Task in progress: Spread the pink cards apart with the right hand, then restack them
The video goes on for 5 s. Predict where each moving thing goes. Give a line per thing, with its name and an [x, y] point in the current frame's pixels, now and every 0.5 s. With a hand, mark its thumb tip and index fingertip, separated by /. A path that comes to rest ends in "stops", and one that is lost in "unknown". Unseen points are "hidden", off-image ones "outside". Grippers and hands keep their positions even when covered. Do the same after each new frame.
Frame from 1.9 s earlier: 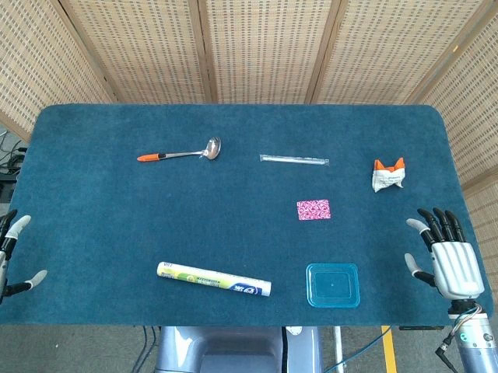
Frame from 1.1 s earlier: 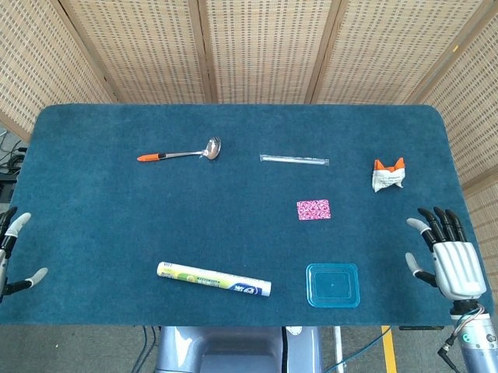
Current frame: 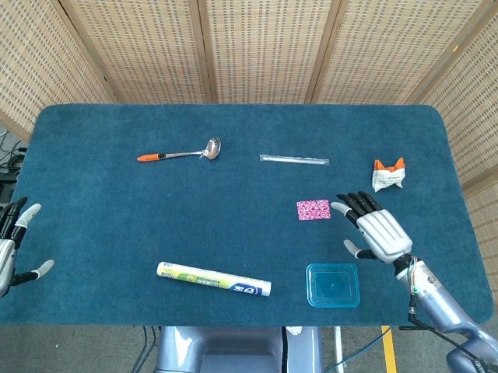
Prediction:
pink patterned card: [314, 210] [314, 210] [314, 210] [314, 210] [314, 210] [314, 210] [314, 210] [314, 210] [315, 211] [312, 219] [309, 226]
right robot hand: [345, 241]/[331, 204] [317, 238]/[300, 204] [304, 235]/[286, 208] [313, 236]/[298, 209] [318, 235]/[304, 209] [321, 233]/[307, 209] [323, 232]/[309, 209] [326, 232]/[313, 210] [329, 236]/[316, 213] [327, 242]/[313, 221] [326, 250]/[311, 229]

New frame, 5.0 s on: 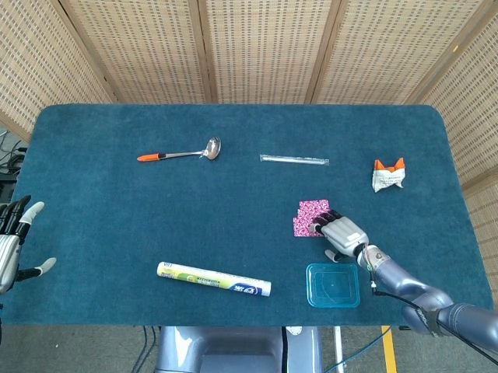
pink patterned card: [309, 227] [309, 227] [309, 227] [308, 232] [308, 238] stops
right robot hand: [326, 251]/[310, 229] [326, 255]/[309, 234] [326, 254]/[309, 232] [326, 257]/[310, 235] [326, 262]/[309, 239] [324, 252]/[307, 229] [326, 245]/[309, 224] [330, 242]/[314, 222] [329, 242]/[314, 222] [328, 242]/[313, 222] [324, 242]/[307, 223]

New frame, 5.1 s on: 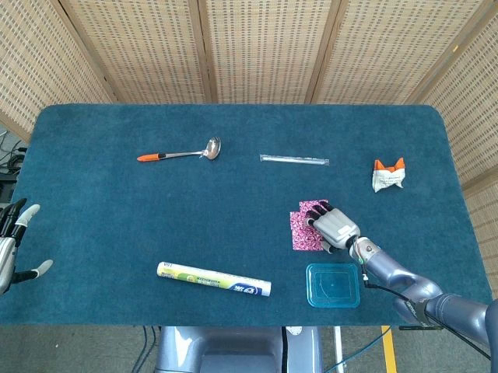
pink patterned card: [306, 221] [296, 221] [288, 220] [284, 221] stops
left robot hand: [52, 261]/[39, 206] [47, 263]/[33, 207] [44, 263]/[30, 207] [42, 263]/[28, 208] [40, 264]/[25, 208] [43, 264]/[28, 208] [47, 264]/[33, 208] [47, 265]/[34, 209] [46, 265]/[32, 209] stops
right robot hand: [323, 242]/[306, 223] [314, 242]/[296, 223] [305, 241]/[287, 222] [301, 241]/[282, 222] [294, 241]/[275, 222] [302, 230]/[286, 211] [321, 221]/[308, 197] [329, 219]/[318, 193] [325, 219]/[316, 195] stops

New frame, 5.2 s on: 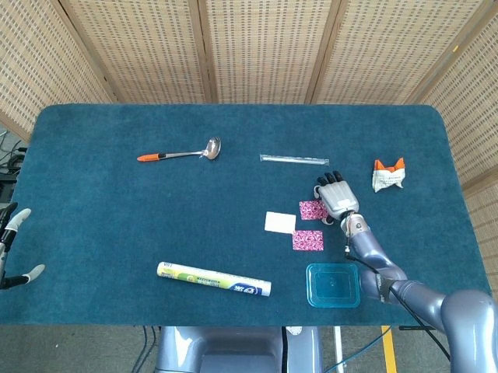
left robot hand: [44, 266]/[30, 210] [43, 266]/[29, 210] [42, 266]/[27, 210] [40, 267]/[25, 211] [40, 267]/[24, 211] [39, 267]/[23, 211] [39, 267]/[23, 211] [37, 267]/[21, 212] stops
right robot hand: [324, 219]/[316, 197] [324, 219]/[317, 196] [323, 218]/[315, 195] [320, 216]/[312, 193] [318, 217]/[310, 194] [318, 217]/[310, 194] [317, 217]/[309, 195] [317, 216]/[306, 195] stops

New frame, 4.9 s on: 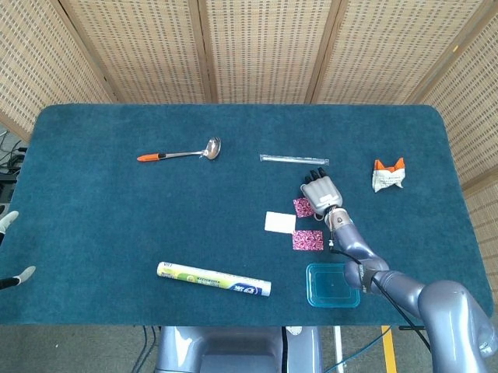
pink patterned card: [308, 207] [307, 205] [309, 207] [311, 212] [320, 222] [320, 234] [315, 238] stops
left robot hand: [34, 267]/[18, 212] [35, 267]/[18, 211] [37, 266]/[20, 211] [41, 265]/[25, 209] [45, 264]/[31, 209] [46, 265]/[33, 210] [45, 266]/[31, 210] [43, 266]/[29, 211] stops
right robot hand: [314, 214]/[303, 194] [314, 214]/[303, 192] [315, 215]/[305, 194] [318, 220]/[308, 198] [326, 231]/[317, 207] [327, 243]/[317, 219] [323, 246]/[311, 222] [320, 248]/[308, 223] [319, 248]/[306, 223] [319, 246]/[305, 220] [310, 243]/[296, 216]

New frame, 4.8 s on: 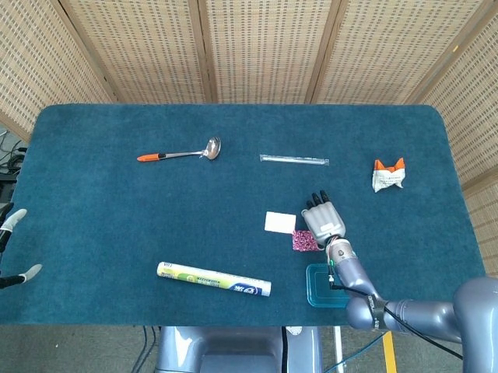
left robot hand: [41, 266]/[26, 211] [40, 265]/[24, 210] [35, 266]/[18, 211] [32, 266]/[14, 211] [29, 266]/[11, 211] [29, 266]/[11, 211] [28, 267]/[10, 211] stops
right robot hand: [318, 245]/[304, 218] [301, 240]/[287, 214] [289, 236]/[276, 210] [290, 232]/[277, 206] [291, 227]/[278, 202] [290, 225]/[277, 200] [289, 228]/[276, 203] [287, 222]/[274, 197] [288, 227]/[275, 202] stops

